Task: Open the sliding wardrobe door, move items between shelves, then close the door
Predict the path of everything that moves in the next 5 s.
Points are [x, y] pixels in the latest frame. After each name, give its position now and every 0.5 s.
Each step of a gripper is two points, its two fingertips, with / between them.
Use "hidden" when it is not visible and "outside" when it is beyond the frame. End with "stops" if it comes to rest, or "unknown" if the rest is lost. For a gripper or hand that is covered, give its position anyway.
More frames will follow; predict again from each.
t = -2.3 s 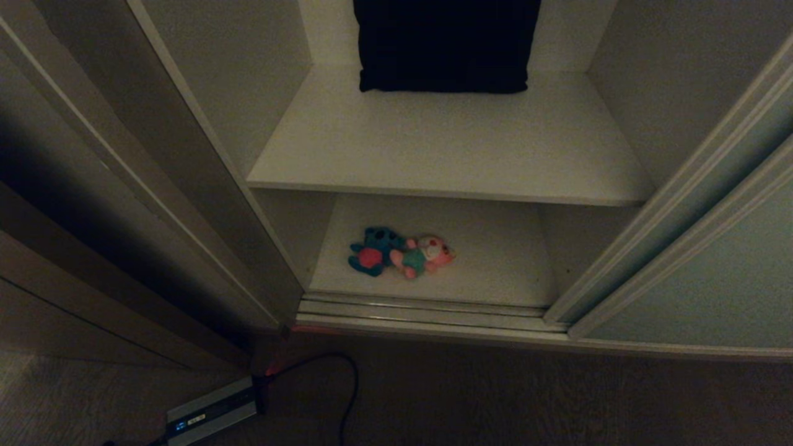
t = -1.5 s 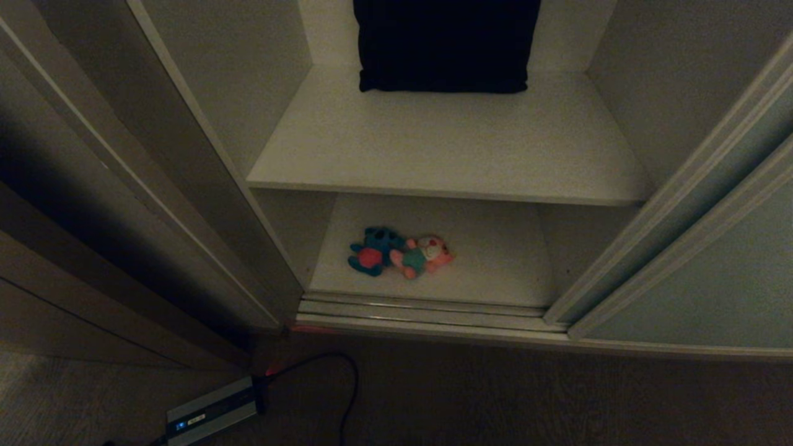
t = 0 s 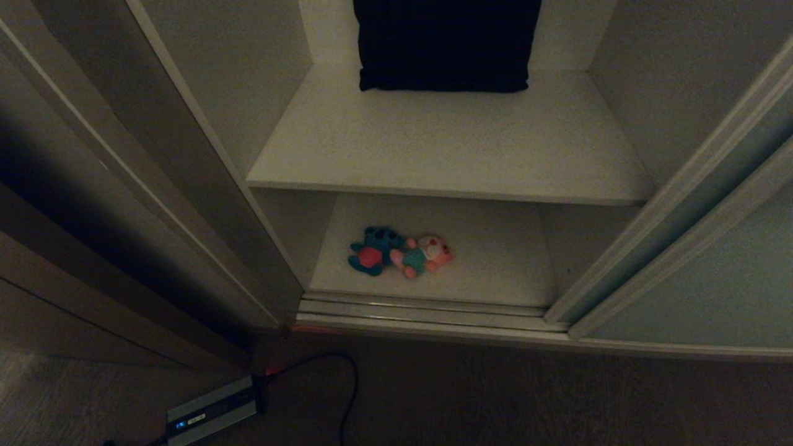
frosted sliding wardrobe door: [716, 275] [716, 275] [716, 272] [709, 256] [691, 233] [667, 210] [643, 187] [626, 176] [611, 171] [600, 169] [596, 168]
robot's right gripper: outside outside outside [786, 144]/[787, 145] [721, 129]/[722, 129] [653, 164]/[654, 164] [715, 163]/[716, 163] outside outside stops

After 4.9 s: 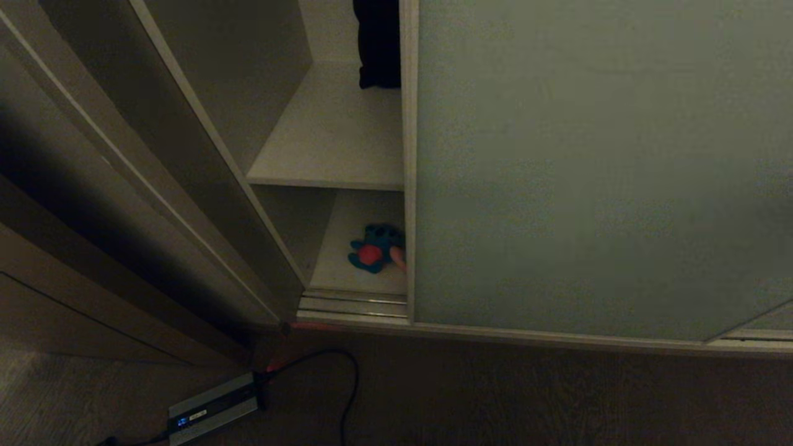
frosted sliding wardrobe door: [596, 168] [596, 168] [591, 168] [586, 167] [568, 165] [540, 160] [515, 155] [496, 151] [484, 149] [477, 147] [475, 147]

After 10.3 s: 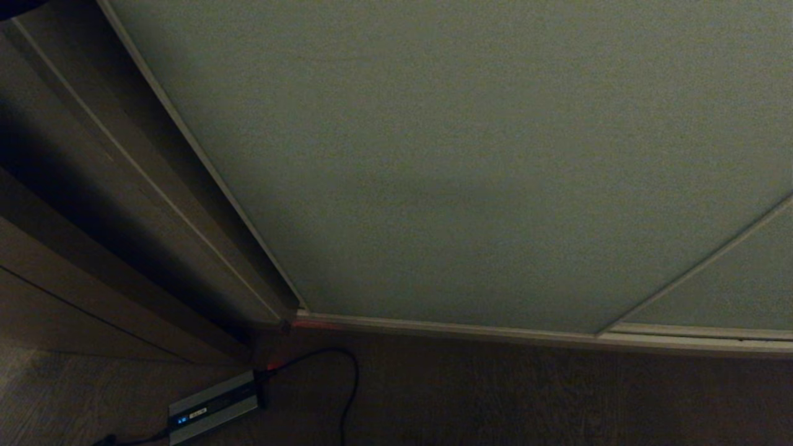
frosted sliding wardrobe door: [478, 147] [504, 153] [549, 161] [592, 167] [623, 176] [651, 184] [678, 196] [695, 213] [703, 234] [710, 255] [715, 267]
robot's left gripper: outside outside outside outside [35, 340]/[37, 340] outside outside stops

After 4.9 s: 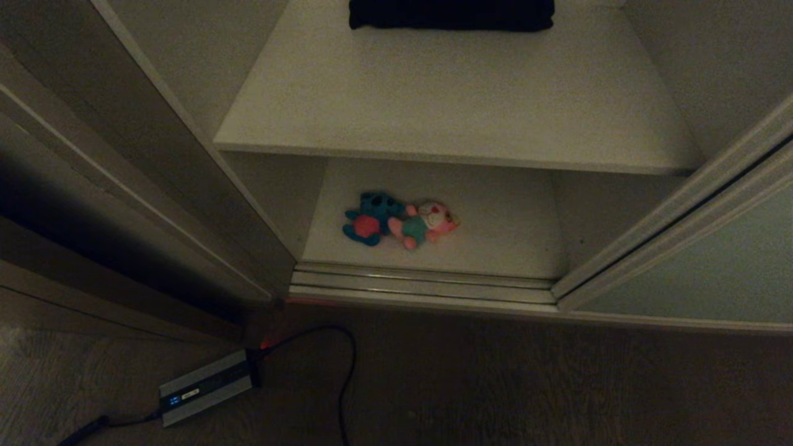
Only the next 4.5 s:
frosted sliding wardrobe door: [714, 266] [721, 269] [724, 265] [724, 256] [727, 248] stops
robot's left gripper: outside outside outside outside outside outside [89, 420]/[90, 420] [223, 347]/[224, 348] [300, 267]/[301, 267] [307, 207]/[336, 206]

